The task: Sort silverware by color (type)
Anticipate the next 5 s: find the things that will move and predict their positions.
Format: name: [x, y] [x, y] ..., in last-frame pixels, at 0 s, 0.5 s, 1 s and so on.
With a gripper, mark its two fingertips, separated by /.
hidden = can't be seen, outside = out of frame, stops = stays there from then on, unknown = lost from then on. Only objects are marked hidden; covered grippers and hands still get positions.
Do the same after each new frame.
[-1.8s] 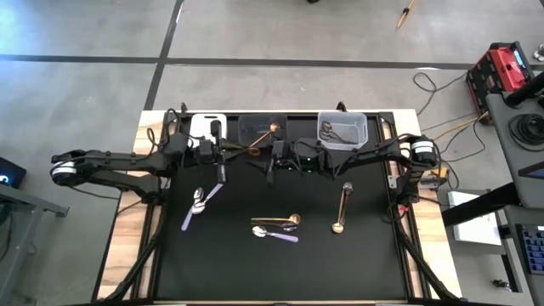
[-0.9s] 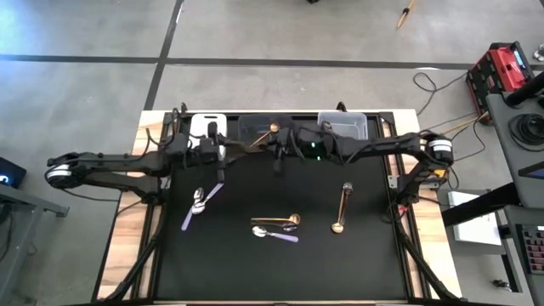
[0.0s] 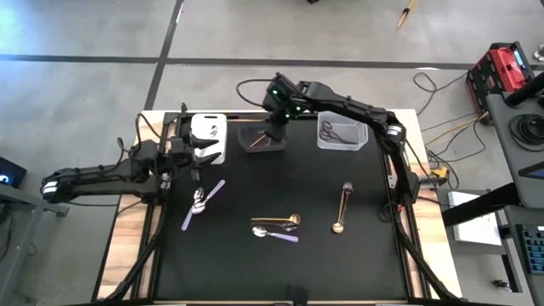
copper spoon: [252, 120] [259, 125] [261, 126] [262, 130] [261, 133] [261, 141] [261, 149] [261, 151] [259, 147] [256, 141] [253, 134]
left gripper: [218, 141]/[221, 154] [217, 141]/[218, 154] [217, 141]/[218, 154] [218, 141]/[220, 154] [227, 141]/[227, 156] [243, 137]/[244, 154] [257, 139]/[258, 154] [260, 144]/[261, 152] [255, 145]/[255, 149] [247, 144]/[248, 147] [239, 143]/[240, 145]
right gripper: [263, 120]/[264, 123] [272, 122]/[273, 125] [274, 122]/[275, 125] [274, 126]/[274, 129] [272, 128]/[273, 132] [271, 137]/[271, 140] [271, 144]/[272, 148] [270, 145]/[273, 152] [267, 139]/[270, 149] [262, 134]/[265, 143] [257, 128]/[259, 136]

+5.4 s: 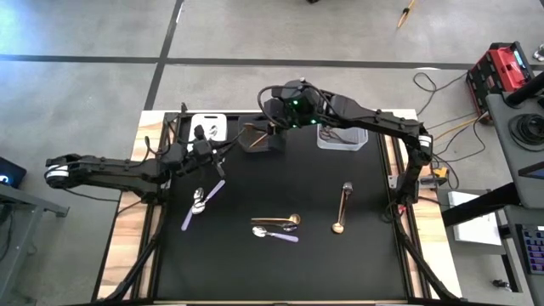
copper spoon: [249, 132] [245, 132] [243, 132] [247, 126] [255, 116] [255, 111] [254, 116] [258, 128] [259, 134] stops
left gripper: [237, 140]/[238, 143] [237, 139]/[238, 142] [238, 139]/[239, 142] [228, 131]/[234, 139] [214, 120]/[225, 133] stops
right gripper: [252, 123]/[255, 133] [247, 121]/[251, 130] [247, 122]/[250, 126] [253, 115]/[255, 118] [262, 104]/[265, 107] [261, 101]/[264, 105] [258, 110]/[260, 114] [258, 125]/[260, 128] [258, 132]/[261, 135] [257, 132]/[261, 138] [255, 133]/[262, 140]

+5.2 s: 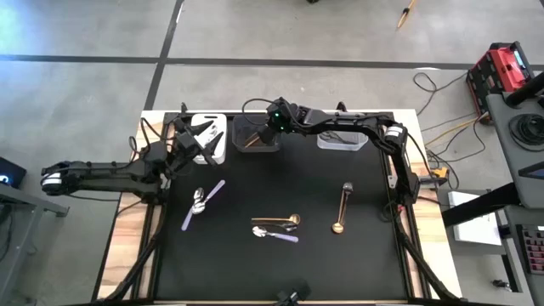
left gripper: [213, 121]/[224, 132] [222, 148]/[229, 157] [231, 175]/[234, 183] [228, 184]/[233, 192] [222, 188]/[229, 197] [216, 192]/[226, 201] [209, 191]/[219, 201] [207, 190]/[218, 198] [207, 190]/[217, 199] [208, 192]/[215, 197] [210, 193]/[213, 196]
right gripper: [254, 133]/[262, 141] [257, 133]/[263, 144] [260, 133]/[265, 147] [270, 135]/[274, 149] [282, 136]/[284, 150] [293, 138]/[295, 151] stops

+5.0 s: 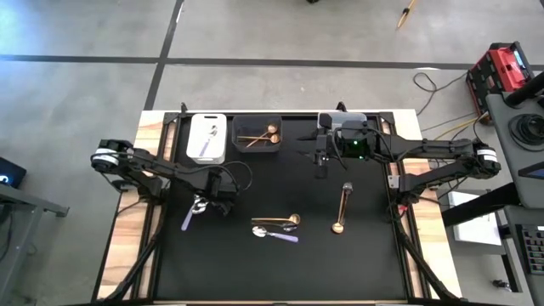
purple-handled spoon: [209, 196] [211, 184] [213, 172] [215, 160] [215, 145] [231, 154] [247, 167] [261, 161] [282, 151] [296, 209] [298, 227]
left gripper: [210, 193]/[213, 196] [211, 181]/[215, 184] [213, 169]/[216, 172] [214, 157]/[218, 160] [215, 142]/[218, 145] [233, 150]/[235, 153] [249, 164]/[249, 167] [263, 156]/[263, 160] [276, 147]/[276, 153] [277, 143]/[279, 156] [267, 153]/[266, 164]
right gripper: [297, 139]/[298, 152] [297, 139]/[298, 152] [297, 139]/[298, 152] [297, 139]/[298, 152] [297, 139]/[298, 152] [291, 141]/[293, 156] [281, 147]/[286, 164] [275, 149]/[281, 165] [276, 135]/[278, 152] [275, 132]/[276, 147] [280, 137]/[280, 150]

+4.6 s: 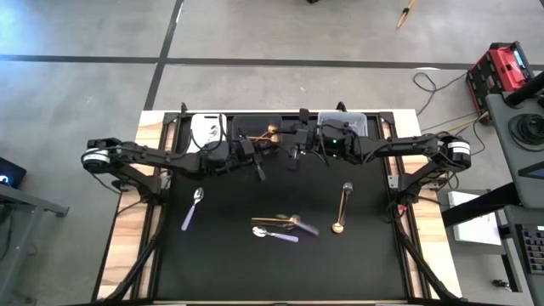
left gripper: [277, 143]/[279, 156] [264, 156]/[263, 166] [254, 166]/[250, 175] [253, 170]/[249, 178] [253, 174]/[249, 182] [252, 187]/[249, 193] [237, 192]/[234, 197] [230, 189]/[229, 193] stops
right gripper: [275, 132]/[275, 147] [281, 139]/[282, 151] [287, 151]/[288, 160] [287, 181]/[293, 189] [287, 211]/[299, 219] [290, 235]/[306, 242] [292, 239]/[307, 245] [292, 240]/[306, 242] [294, 238]/[305, 235] [295, 235]/[302, 232] [297, 232]/[300, 229]

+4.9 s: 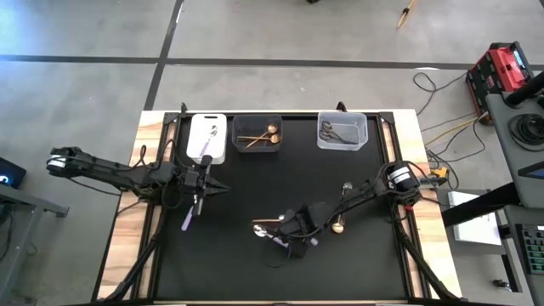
purple-handled spoon: [298, 229] [296, 229] [275, 224] [257, 216] [245, 206] [242, 204] [242, 204] [244, 190] [230, 167] [210, 143] [207, 142]
left gripper: [231, 188]/[230, 191] [231, 188]/[230, 191] [231, 190]/[230, 193] [232, 190]/[229, 197] [233, 188]/[227, 203] [244, 195]/[236, 211] [245, 203]/[242, 209] [248, 190]/[247, 194] [232, 167]/[233, 169] [210, 141]/[213, 143] [205, 138]/[211, 140]
right gripper: [298, 232]/[301, 229] [295, 231]/[299, 229] [278, 227]/[281, 225] [262, 218]/[265, 218] [249, 207]/[252, 209] [246, 205]/[250, 207] [246, 203]/[252, 207] [246, 183]/[257, 192] [254, 160]/[264, 171] [264, 138]/[271, 150] [267, 131]/[273, 143]

